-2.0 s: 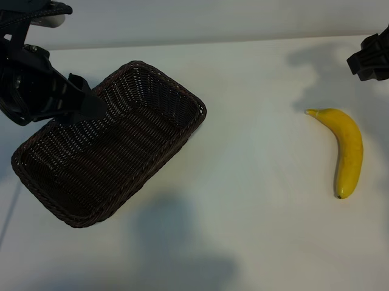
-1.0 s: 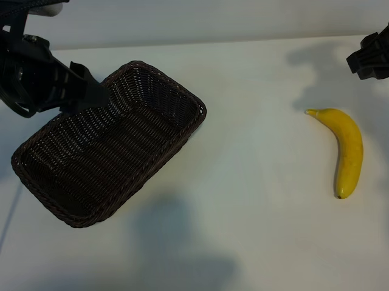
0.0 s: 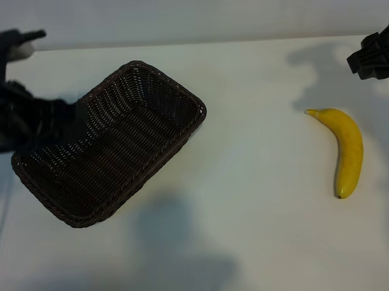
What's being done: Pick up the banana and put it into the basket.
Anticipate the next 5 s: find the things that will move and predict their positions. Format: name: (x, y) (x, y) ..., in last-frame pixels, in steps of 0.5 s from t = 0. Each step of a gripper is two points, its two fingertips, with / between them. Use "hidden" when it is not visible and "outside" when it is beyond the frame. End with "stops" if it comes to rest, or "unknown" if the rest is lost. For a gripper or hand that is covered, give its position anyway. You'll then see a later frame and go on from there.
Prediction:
robot's left gripper: (50, 139)/(82, 134) (0, 185)/(35, 171) outside (2, 188)/(31, 169) (18, 194)/(45, 174) (16, 202)/(44, 180) (5, 210)/(34, 188) outside/(24, 190) (10, 209)/(37, 187) (31, 208)/(57, 186) (45, 208)/(68, 188)

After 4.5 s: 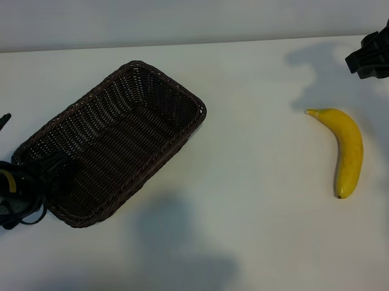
dark brown wicker basket: (109, 144) (110, 144) (114, 143) (121, 142) (134, 142) (156, 136) (157, 104) (161, 98) (181, 113) (190, 121) (191, 125)
robot's left gripper: (31, 208)/(56, 186) (44, 208)/(68, 188) (57, 196)/(64, 189) (59, 190)/(66, 184) (61, 186)/(68, 180) (73, 149)/(82, 146) (70, 117)/(77, 114) (85, 108)/(91, 105) (104, 119)/(110, 116) (124, 128)/(130, 126) (123, 128)/(131, 125)

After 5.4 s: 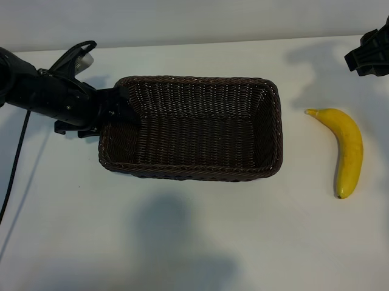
robot's left gripper: (119, 130)/(139, 120) (112, 112)/(133, 103) (94, 107)/(118, 101) (58, 105)/(85, 106) (41, 107)/(71, 111) (13, 108)/(46, 112) (39, 105)/(68, 109) (43, 107)/(72, 112) stops
robot's right gripper: (361, 68)/outside (361, 68)/outside (361, 68)/outside (362, 68)/outside (363, 69)/outside (361, 71)/outside (352, 86)/(385, 72) (339, 97)/(369, 84) (338, 97)/(365, 86) (343, 112)/(373, 102) (333, 122)/(362, 114)

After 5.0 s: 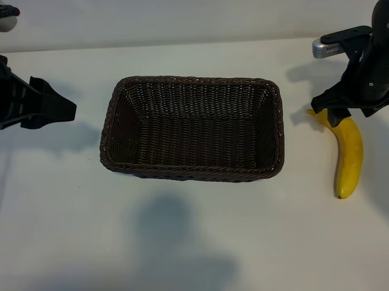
yellow banana: (345, 146) (345, 146) (345, 146) (345, 146) (345, 147) (346, 150) (350, 137) (355, 99) (315, 91) (270, 95) (234, 104)
robot's right gripper: (333, 122)/(362, 114) (349, 118)/(379, 112) (340, 125)/(369, 120) (336, 139)/(364, 135) (334, 144)/(361, 140) (338, 147)/(358, 144) (341, 144)/(360, 141) (355, 90)/(378, 87) (310, 85)/(330, 82) (259, 91)/(278, 85) (219, 94)/(237, 85)

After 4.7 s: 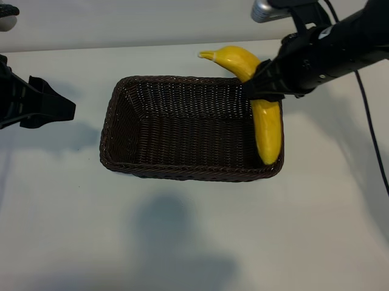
yellow banana: (256, 96) (223, 108) (216, 114) (205, 130) (201, 138) stops
robot's right gripper: (247, 93)/(266, 86) (215, 105)/(232, 96) (208, 100)/(225, 91) (203, 99)/(232, 86) (286, 57)/(317, 48) (334, 58)/(367, 47) (347, 67)/(381, 55) (341, 71)/(374, 61) (333, 74)/(363, 65) (336, 77)/(365, 67) (336, 78)/(365, 68)

